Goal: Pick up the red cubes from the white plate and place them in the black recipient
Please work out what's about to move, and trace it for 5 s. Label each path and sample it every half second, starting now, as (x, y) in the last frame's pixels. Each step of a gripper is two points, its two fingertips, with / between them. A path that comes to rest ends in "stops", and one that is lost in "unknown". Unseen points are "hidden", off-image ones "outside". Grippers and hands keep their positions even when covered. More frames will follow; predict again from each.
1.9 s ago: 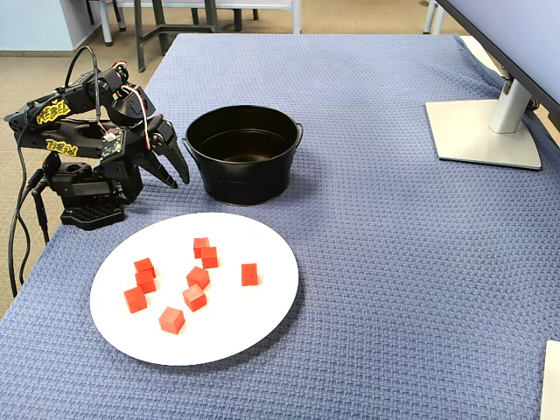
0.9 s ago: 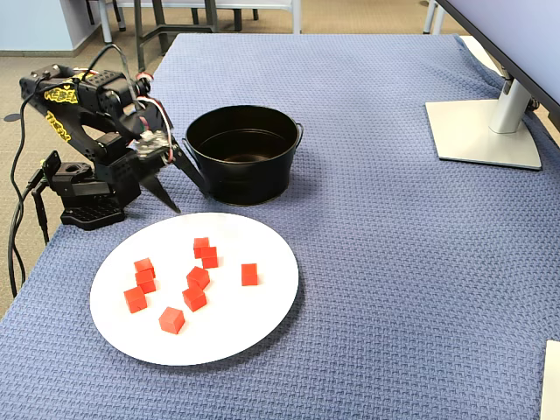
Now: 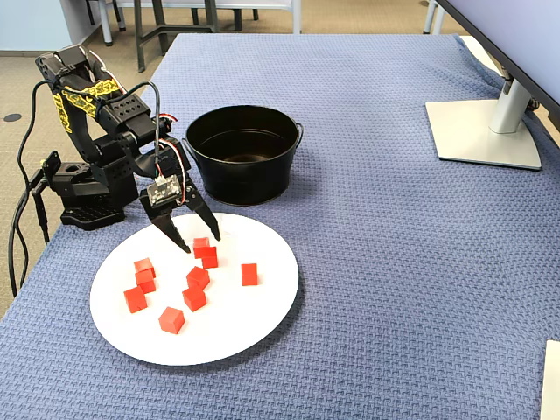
red cube: (201, 248) (203, 247) (196, 253) (194, 254) (194, 254) (194, 254) (194, 254) (194, 254) (194, 254) (212, 206) (229, 158)
gripper: (195, 255)/(210, 248) (198, 253)/(210, 249) (199, 248)/(199, 248) (195, 248)/(222, 239) (188, 256)/(211, 242) (176, 255)/(195, 242) (182, 263)/(201, 250) (183, 267)/(196, 257) (187, 269)/(197, 262) (192, 258)/(194, 256) (211, 143)/(214, 142)

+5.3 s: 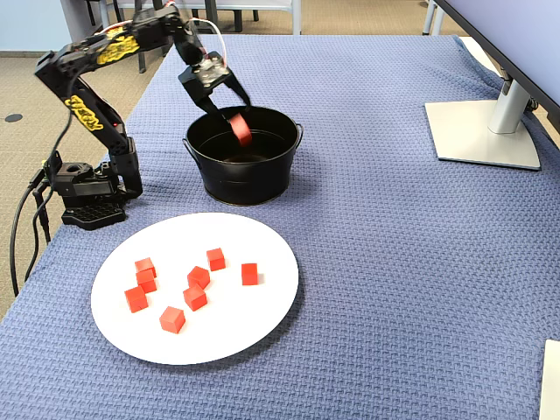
red cube: (240, 129) (244, 154) (242, 157) (242, 157) (242, 157) (242, 157) (242, 157) (241, 156) (239, 155) stops
red cube: (215, 259) (215, 259) (215, 259) (215, 259) (215, 259) (215, 259) (211, 258) (214, 242) (236, 205) (258, 168) (263, 161)
gripper: (234, 124)/(245, 116) (222, 188)/(254, 176) (199, 268)/(229, 256) (202, 272)/(228, 262) (199, 259)/(225, 251) (203, 269)/(224, 262) (203, 272)/(211, 270) (203, 245)/(206, 245) (238, 130)/(241, 129) (233, 160)/(266, 143) (193, 266)/(214, 262)

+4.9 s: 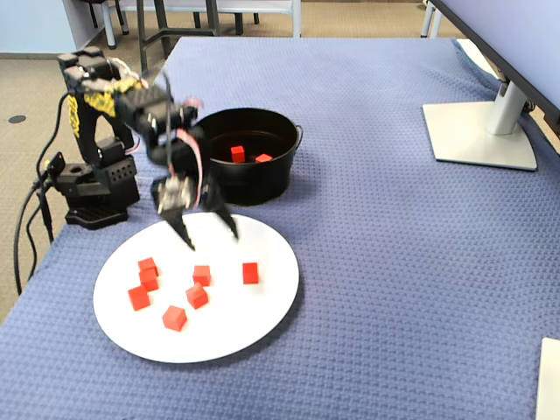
red cube: (200, 276) (200, 276) (200, 276) (200, 273) (208, 237) (245, 143) (266, 156) stops
red cube: (249, 275) (249, 275) (249, 275) (249, 275) (249, 275) (249, 275) (249, 275) (249, 275) (249, 275) (249, 275) (245, 251)
gripper: (198, 255)/(225, 249) (187, 278)/(206, 275) (187, 283)/(207, 281) (188, 286)/(196, 285) (201, 249)/(204, 248) (244, 139)/(248, 137) (234, 181)/(260, 170) (225, 261)/(251, 255) (233, 282)/(255, 280) (243, 279)/(259, 277) (242, 277)/(246, 277)

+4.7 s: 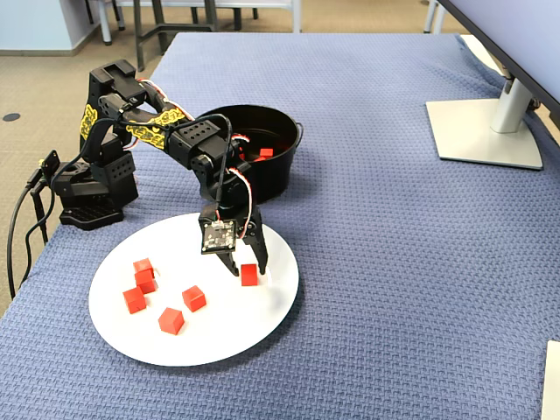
red cube: (249, 275) (242, 235) (255, 118) (257, 136) (258, 153) (258, 160) stops
red cube: (194, 297) (194, 297) (194, 297) (194, 297) (194, 297) (194, 297) (194, 297) (194, 297) (203, 266) (226, 191) (239, 155)
gripper: (243, 278)/(252, 277) (238, 265)/(242, 264) (254, 124)/(256, 122) (252, 132)/(282, 113) (209, 227)/(241, 221) (174, 277)/(203, 262) (173, 293)/(199, 277) (186, 307)/(212, 293) (194, 296)/(197, 295) (233, 168)/(236, 166) (230, 136)/(264, 115)

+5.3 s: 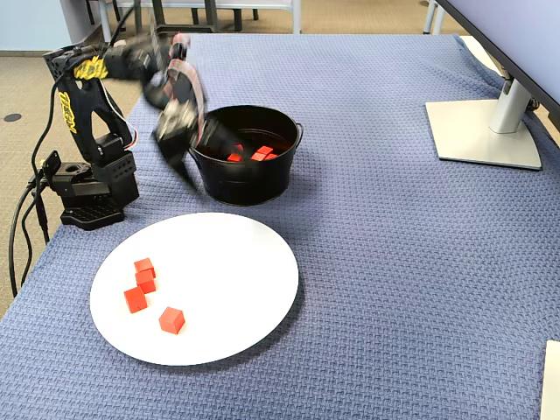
red cube: (172, 320) (172, 320) (171, 320) (171, 320) (170, 319) (185, 287) (246, 162) stops
gripper: (213, 200)/(253, 183) (167, 285)/(197, 283) (165, 309)/(189, 311) (166, 317)/(181, 319) (161, 321)/(167, 322) (180, 302)/(183, 302) (242, 138)/(245, 137) (231, 151)/(270, 135) (159, 271)/(192, 262) (132, 294)/(163, 278) (136, 308)/(164, 295)

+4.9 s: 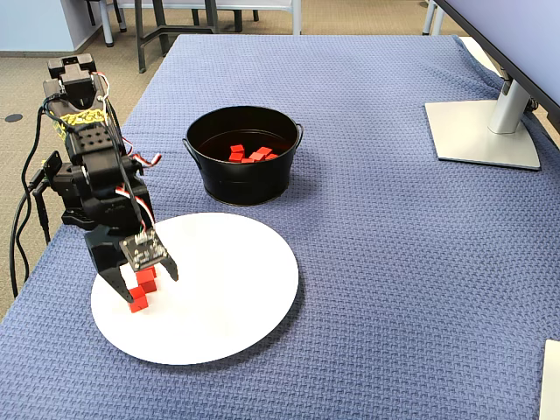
red cube: (136, 299) (135, 297) (133, 298) (129, 298) (126, 298) (185, 239) (241, 140) hidden hidden hidden hidden
gripper: (135, 305)/(164, 292) (132, 308)/(160, 296) (121, 306)/(148, 295) (121, 312)/(144, 303) (123, 310)/(127, 309) (181, 250)/(185, 249) (240, 149)/(242, 147) (224, 171)/(261, 153) (162, 268)/(179, 262) (146, 303)/(178, 289) (141, 299)/(172, 287)

